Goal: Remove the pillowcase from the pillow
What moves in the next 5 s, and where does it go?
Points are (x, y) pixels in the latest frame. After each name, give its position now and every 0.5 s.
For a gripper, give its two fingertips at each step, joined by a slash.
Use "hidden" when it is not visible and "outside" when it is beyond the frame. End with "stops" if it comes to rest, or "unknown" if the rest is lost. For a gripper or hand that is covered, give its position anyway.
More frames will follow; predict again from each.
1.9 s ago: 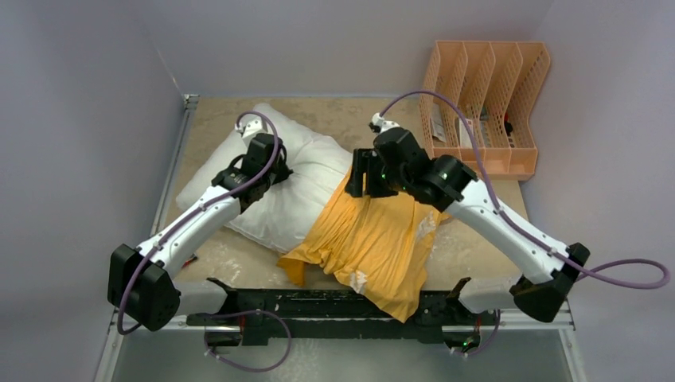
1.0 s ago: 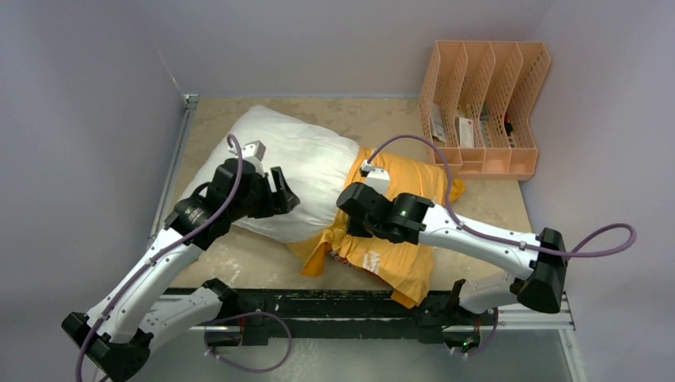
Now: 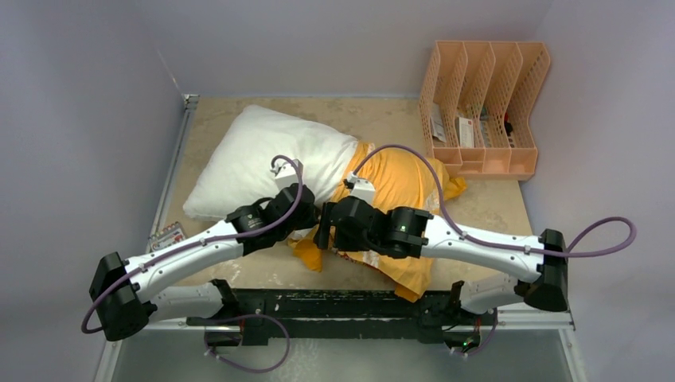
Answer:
white pillow: (313, 189) (310, 183) (307, 177) (294, 180) (279, 184) (275, 185) (276, 186) (279, 188) (281, 189) stops
orange pillowcase: (386, 216) (387, 213) (389, 209) (374, 215) (355, 224) (350, 226) (351, 227) (354, 231) (356, 234) (362, 246) (371, 257)
robot's left gripper: (317, 210)/(317, 210) (315, 208)/(316, 208) (293, 189)/(294, 188) (267, 192)/(268, 191) (245, 195)/(246, 195) (244, 199)/(245, 199) (239, 204)/(240, 203) stops
robot's right gripper: (316, 238)/(342, 240) (341, 228)/(343, 229) (377, 236)/(377, 236) (383, 245)/(383, 245) (362, 209)/(390, 211) (337, 202)/(361, 204) (396, 216)/(396, 216) (399, 205)/(419, 213) (351, 182)/(372, 186) (395, 206)/(395, 206) (426, 217)/(428, 218)

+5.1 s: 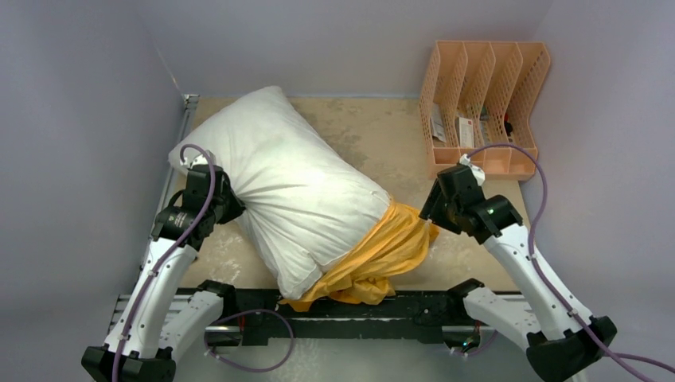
orange pillowcase: (373, 260) (370, 262) (369, 263) (372, 261) (364, 269) (384, 253) (433, 236) (459, 233) (449, 237) (447, 237) (459, 230)
robot's right gripper: (422, 214)/(440, 221) (379, 231)/(399, 240) (382, 235)/(383, 236) (445, 220)/(450, 222) (369, 250)/(393, 260) (410, 236)/(410, 236) (494, 186)/(494, 186) (438, 227)/(438, 227) (429, 204)/(454, 213) (426, 229)/(443, 240) (480, 189)/(483, 192)

